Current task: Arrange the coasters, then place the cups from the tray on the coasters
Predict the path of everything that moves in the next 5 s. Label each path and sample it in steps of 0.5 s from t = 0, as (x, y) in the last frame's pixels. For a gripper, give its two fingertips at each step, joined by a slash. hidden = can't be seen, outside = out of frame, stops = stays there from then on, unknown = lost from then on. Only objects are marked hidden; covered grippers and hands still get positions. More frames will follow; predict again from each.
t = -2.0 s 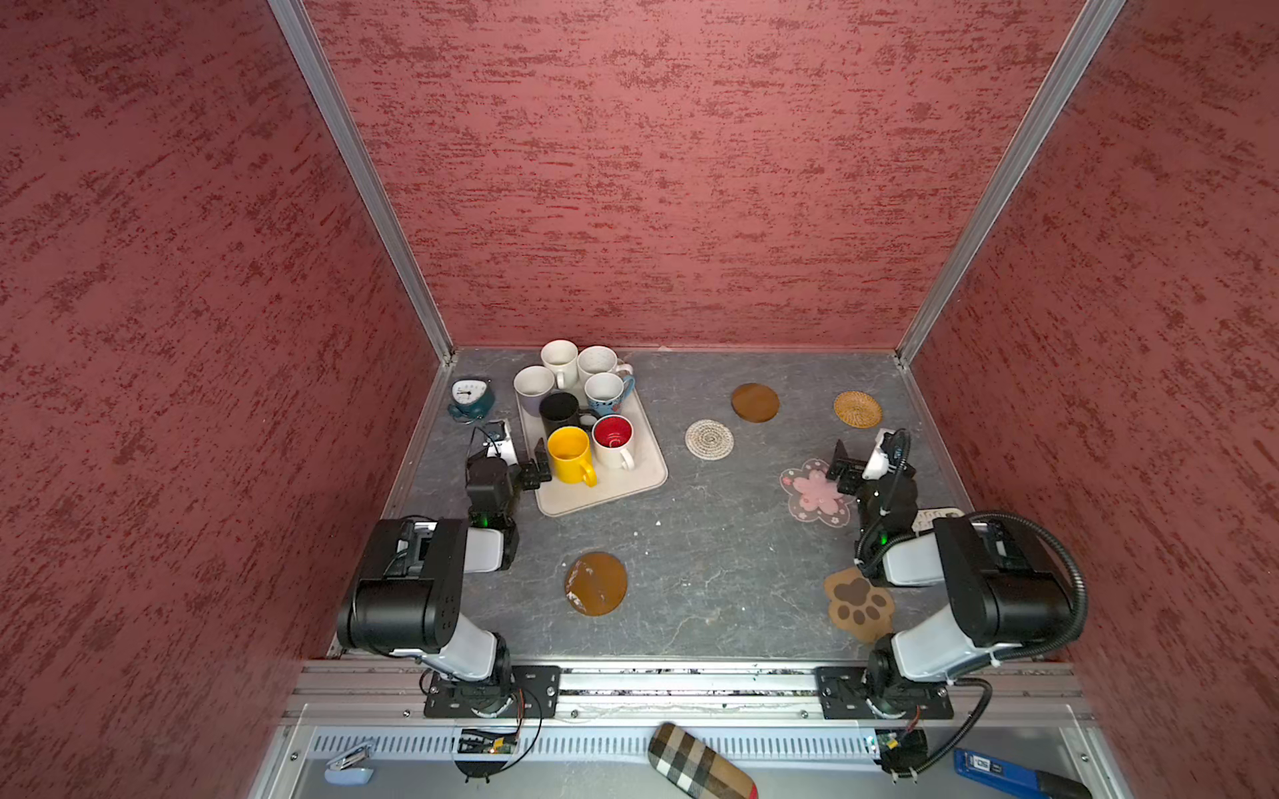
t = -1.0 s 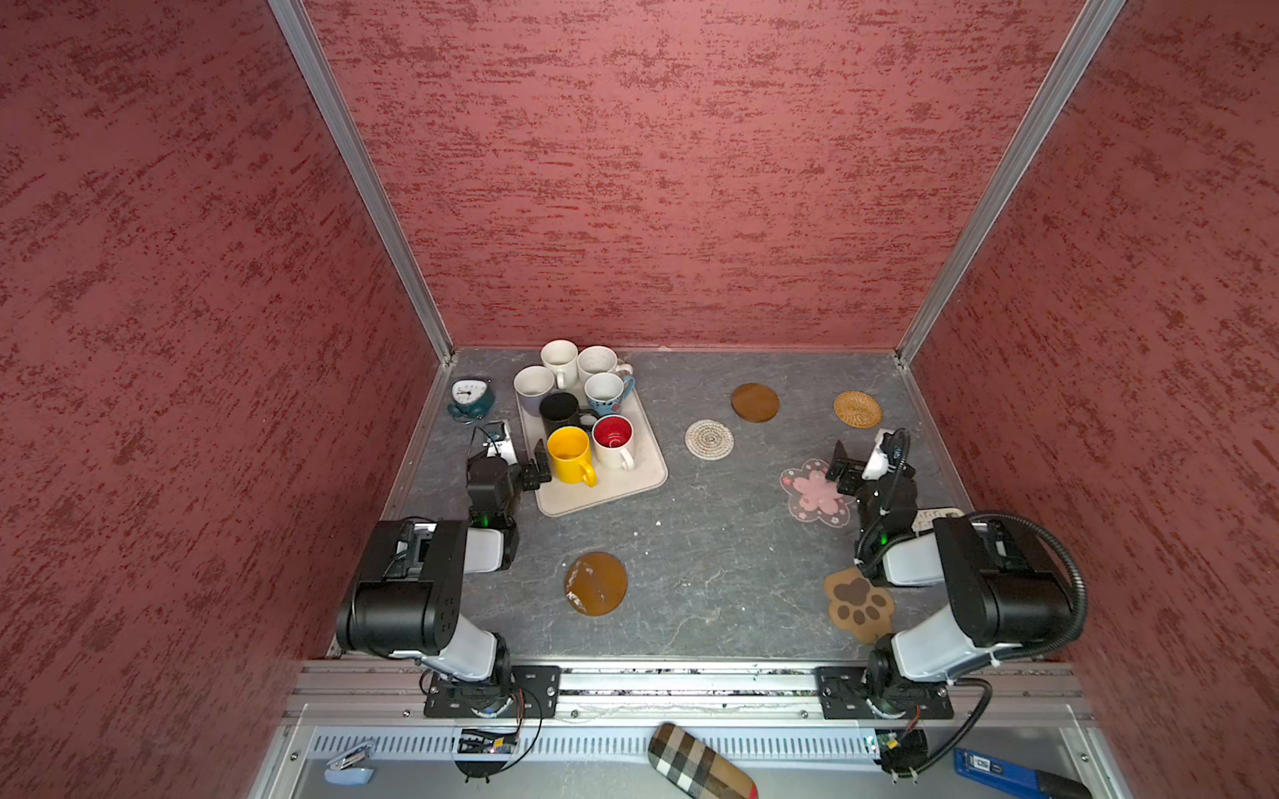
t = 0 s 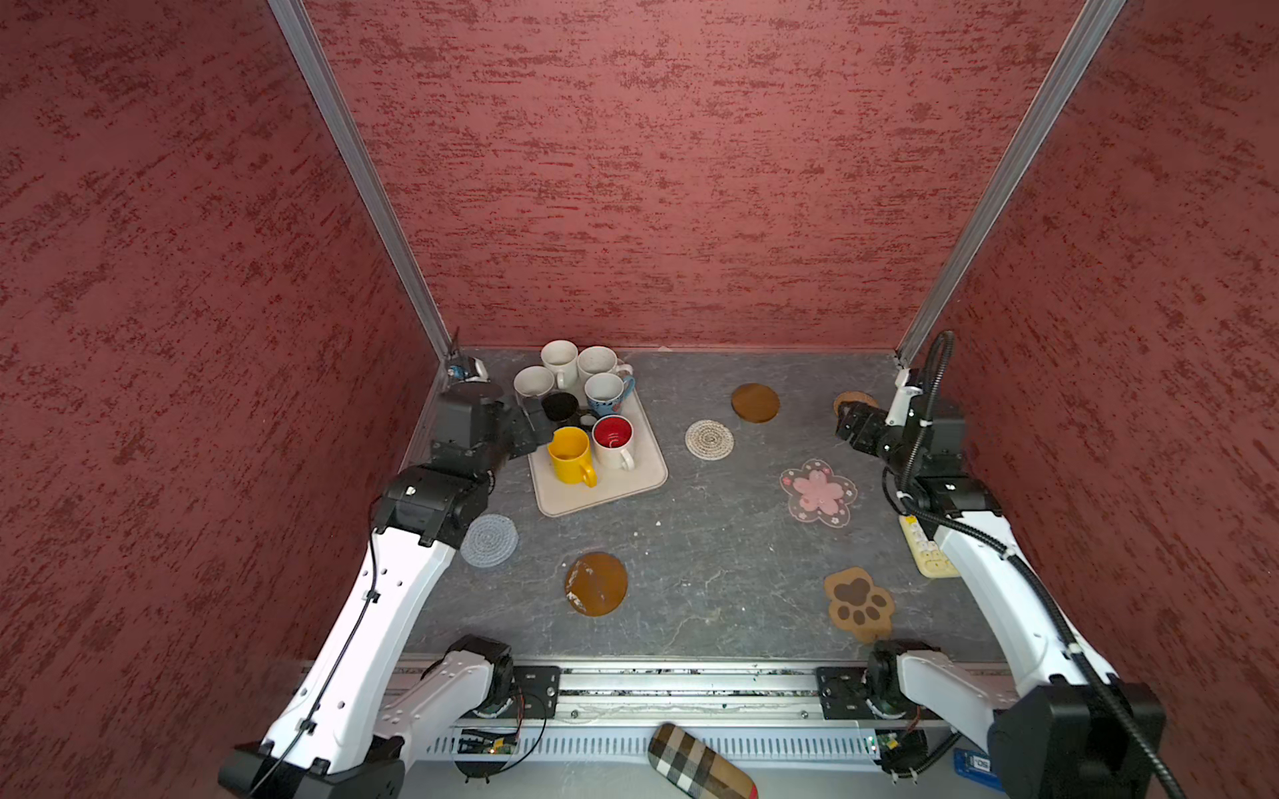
white woven round coaster: (707, 439) (707, 439) (707, 439) (707, 439) (708, 435) (715, 411) (735, 402) (757, 400) (742, 403) stops
dark brown round coaster: (753, 401) (753, 401) hidden hidden (753, 401) (758, 401) (782, 401) (805, 401) (805, 401) hidden hidden
robot's left gripper: (480, 422)/(538, 404) (541, 442)/(597, 430) (544, 476)/(598, 465) (552, 483)/(604, 473) (557, 480)/(608, 469) (558, 476)/(608, 465) (566, 470)/(615, 459) (569, 466)/(618, 455) (569, 465)/(618, 455) (578, 459)/(629, 451) (601, 465)/(653, 464)
robot's right gripper: (840, 405)/(883, 419) (775, 427)/(805, 432) (729, 428)/(733, 428) (712, 435)/(716, 435) (709, 426)/(712, 426) (719, 399)/(723, 400) (747, 393)/(749, 394) (765, 391)/(766, 391) (746, 394)/(756, 394) (746, 379)/(779, 380) (785, 461)/(823, 469)

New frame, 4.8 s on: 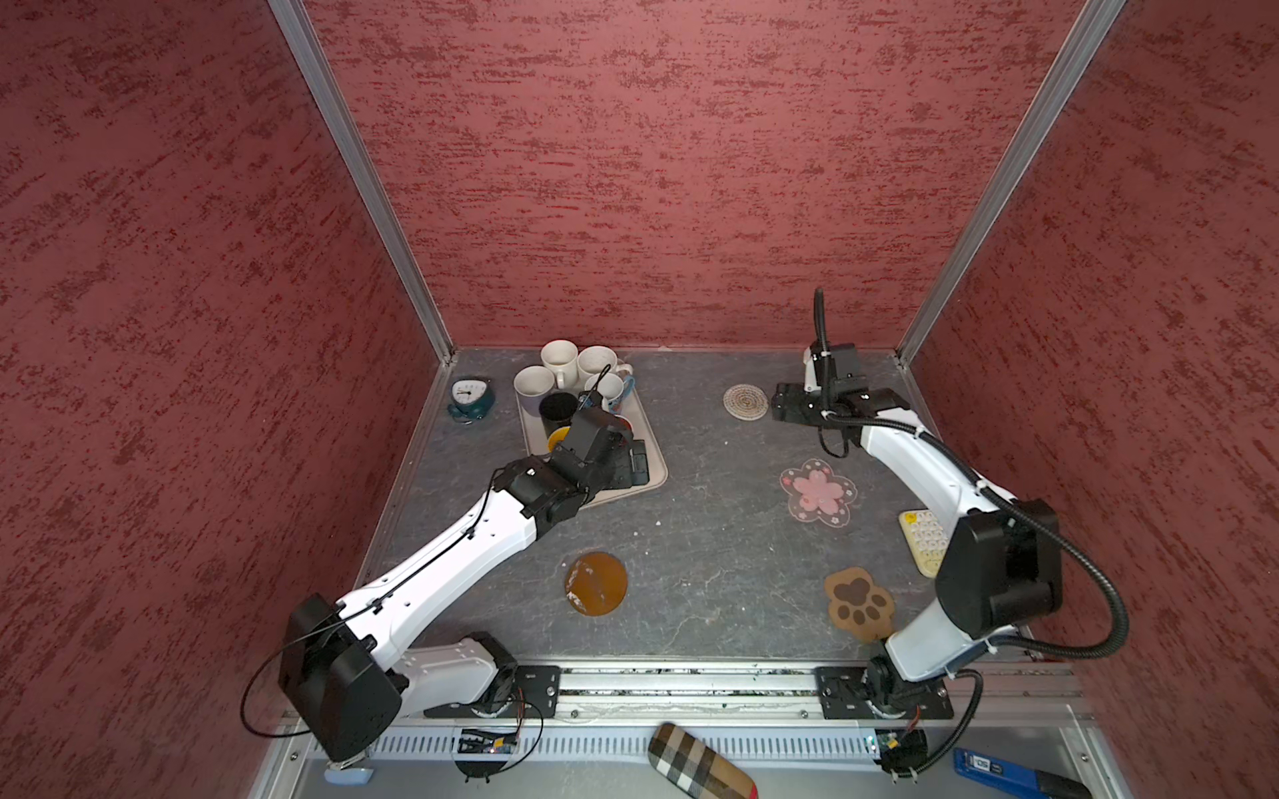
pink flower coaster: (815, 491) (815, 491) (815, 491) (815, 491) (815, 491) (815, 491) (814, 491) (806, 488) (798, 486) (781, 487) (778, 486)
robot's left gripper: (592, 458)/(644, 454) (616, 477)/(667, 480) (617, 484)/(668, 486) (615, 483)/(667, 486) (601, 490)/(653, 490) (605, 489)/(656, 489) (611, 489)/(661, 490) (609, 488)/(660, 489) (599, 490)/(650, 489) stops
robot's right gripper: (775, 402)/(814, 407) (795, 484)/(829, 493) (807, 485)/(836, 494) (802, 491)/(829, 499) (775, 470)/(802, 477) (776, 462)/(809, 472) (817, 486)/(856, 507) (815, 487)/(850, 507) (803, 473)/(832, 492) (782, 462)/(813, 481) (787, 480)/(818, 498)

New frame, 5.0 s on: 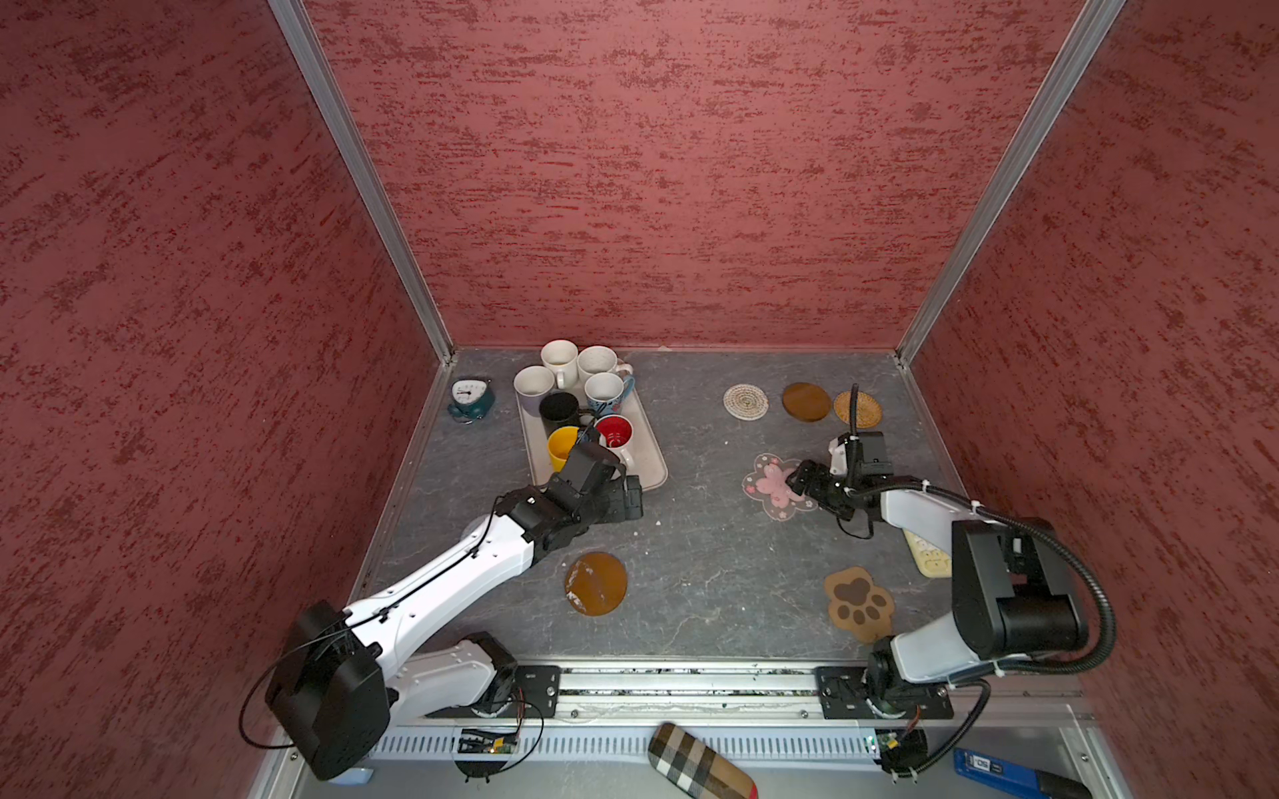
pink flower coaster: (777, 485) (777, 485) (773, 480) (762, 464) (755, 454) (756, 455) (757, 455) (757, 455) (757, 455) (750, 460) (745, 463)
robot's right gripper: (787, 481)/(818, 499) (790, 500)/(821, 519) (770, 493)/(793, 507) (759, 473)/(780, 486) (745, 468)/(768, 481) (759, 445)/(791, 460) (759, 422)/(785, 433) (757, 413)/(782, 424) (757, 417)/(781, 427) (756, 427)/(780, 438) (753, 434)/(780, 446)

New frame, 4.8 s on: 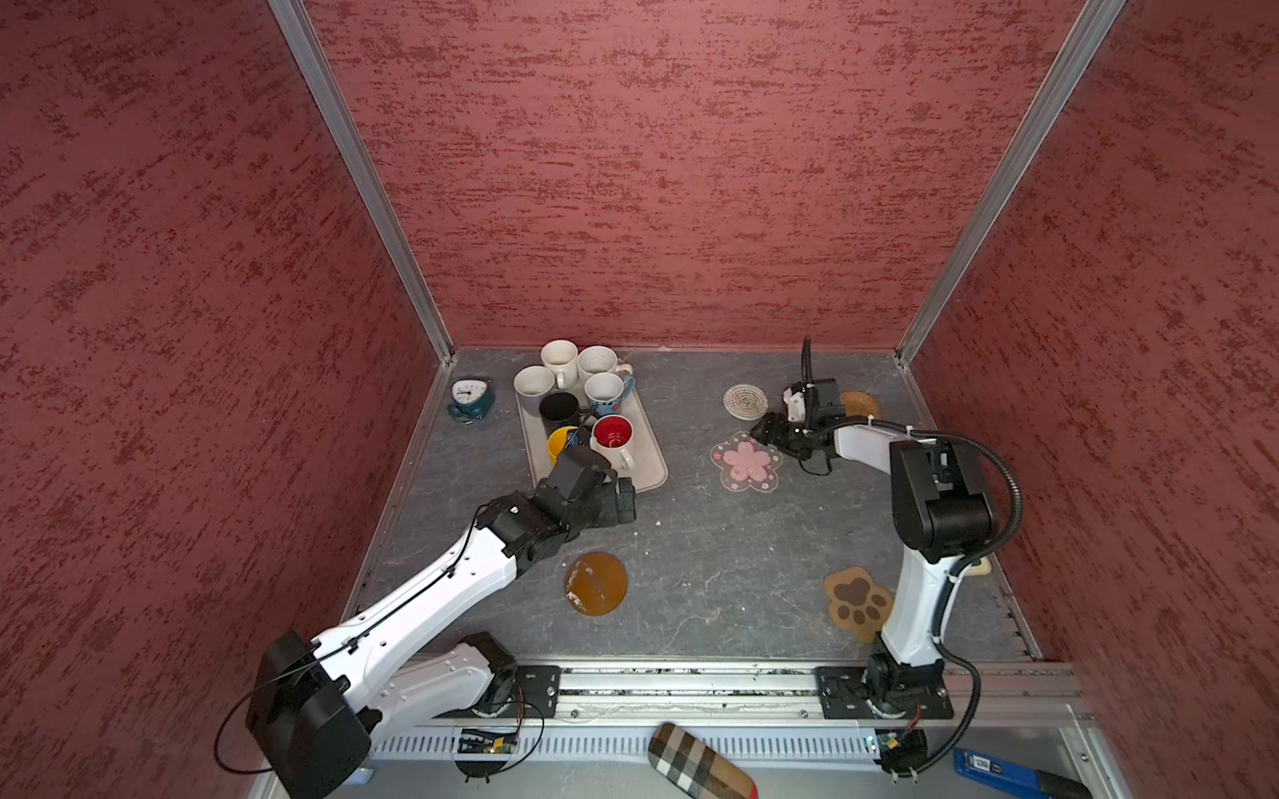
tan wicker round coaster: (857, 409) (857, 409) (857, 409) (857, 409) (857, 409) (861, 422) (858, 444) (833, 463) (816, 466) stops
robot's left gripper: (582, 496)/(633, 492) (587, 491)/(638, 488) (639, 444)/(688, 444) (678, 413)/(724, 414) (676, 424)/(722, 425) (671, 431)/(718, 433) (651, 449)/(699, 449) (639, 471)/(687, 472) (635, 479)/(683, 479) (642, 471)/(690, 471) (646, 485)/(694, 487)
robot's right gripper: (752, 433)/(776, 443) (769, 410)/(801, 425) (832, 371)/(856, 386) (857, 383)/(877, 393) (853, 396)/(874, 407) (853, 412)/(875, 423) (846, 437)/(869, 448) (815, 457)/(838, 466) (799, 459)/(822, 469) (796, 451)/(831, 466) (821, 490)/(857, 513)

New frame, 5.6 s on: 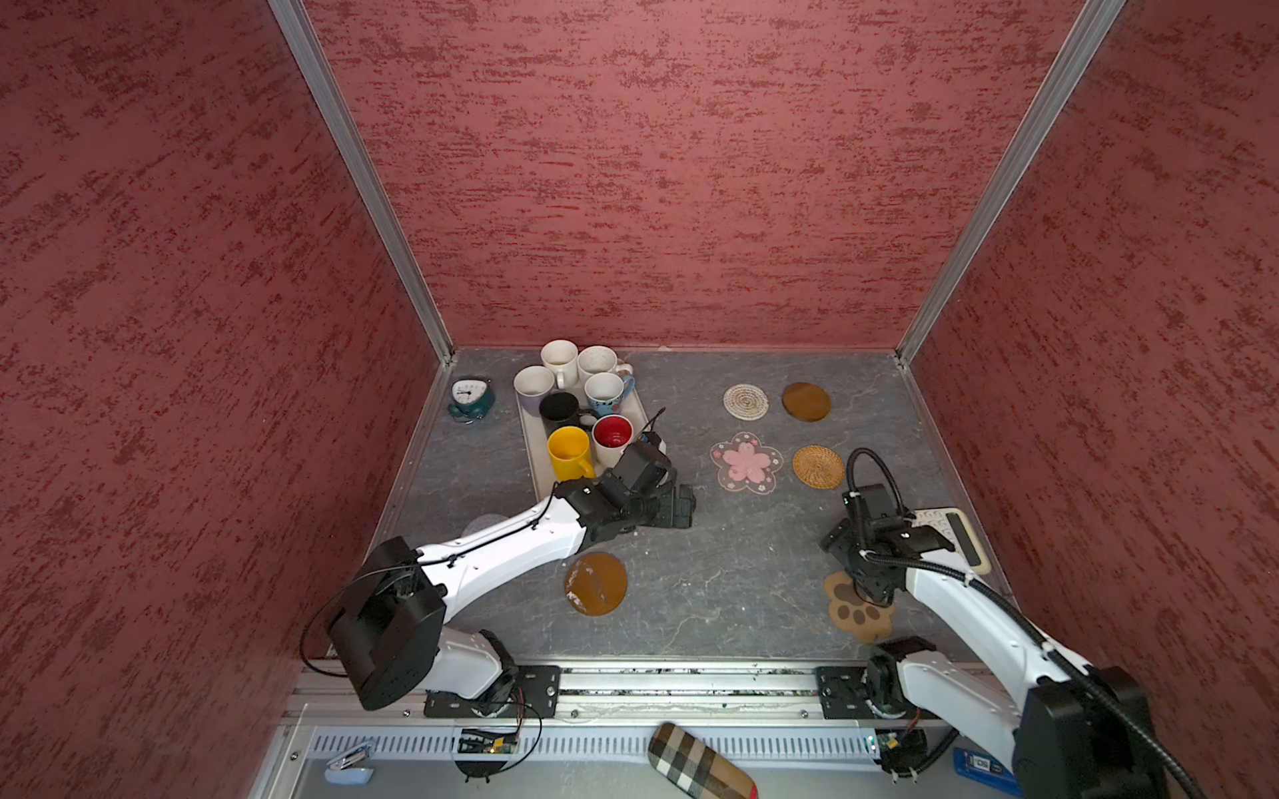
brown paw-shaped coaster: (859, 603) (859, 603) (859, 603) (818, 544) stops
robot's right gripper: (830, 545)/(865, 579) (825, 554)/(859, 586) (822, 555)/(858, 584) (781, 483)/(810, 510) (776, 463)/(803, 482) (799, 526)/(815, 535) (798, 530)/(818, 540) (808, 515)/(829, 524) (809, 507)/(844, 522) (789, 531)/(830, 544) (790, 539)/(829, 550)

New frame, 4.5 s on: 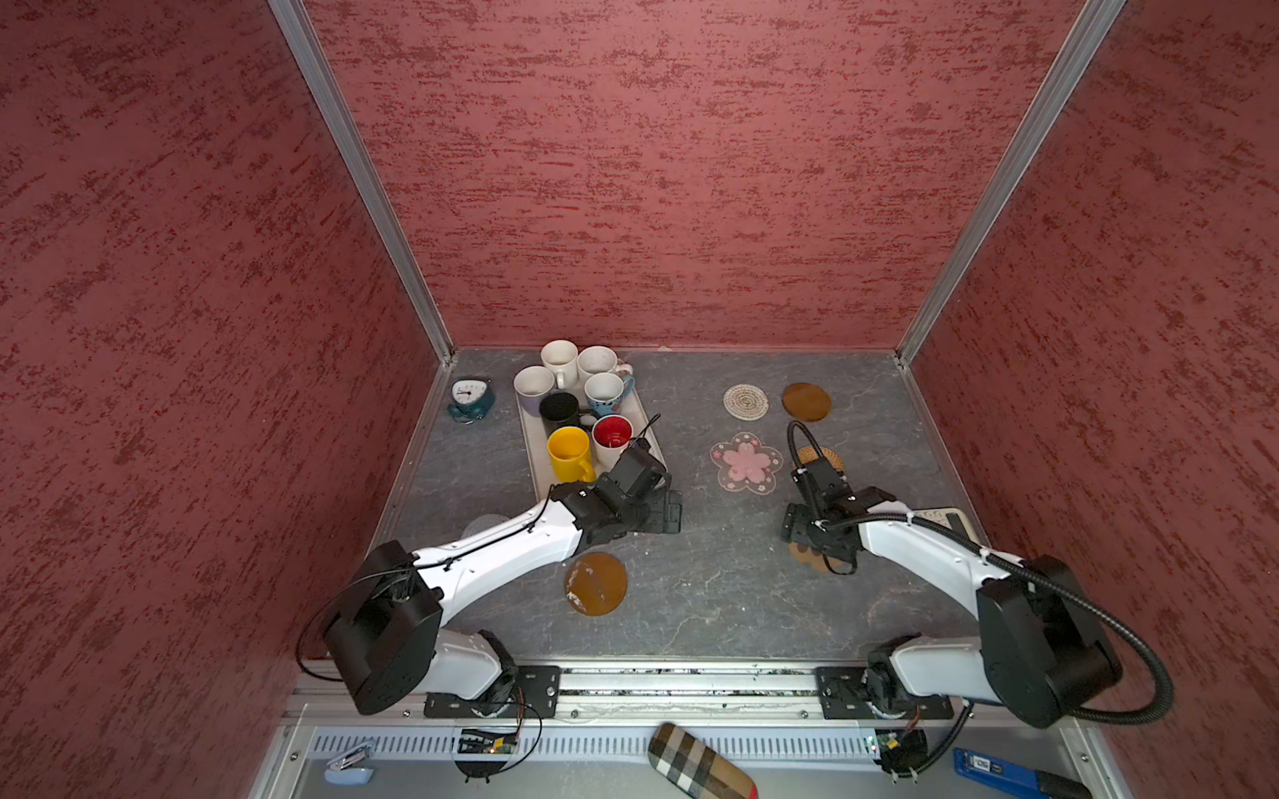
robot's left gripper: (631, 505)/(680, 509) (630, 508)/(679, 512) (630, 508)/(678, 512) (628, 507)/(676, 510) (626, 505)/(674, 508) (601, 516)/(652, 518) (543, 573)/(597, 561) (541, 604)/(582, 587) (552, 614)/(587, 600) (569, 606)/(595, 594) (565, 605)/(595, 590)
robot's right gripper: (788, 532)/(830, 545) (790, 539)/(829, 550) (801, 537)/(835, 547) (807, 528)/(840, 539) (802, 523)/(843, 536) (790, 492)/(836, 506) (768, 466)/(809, 478) (758, 463)/(796, 473) stops

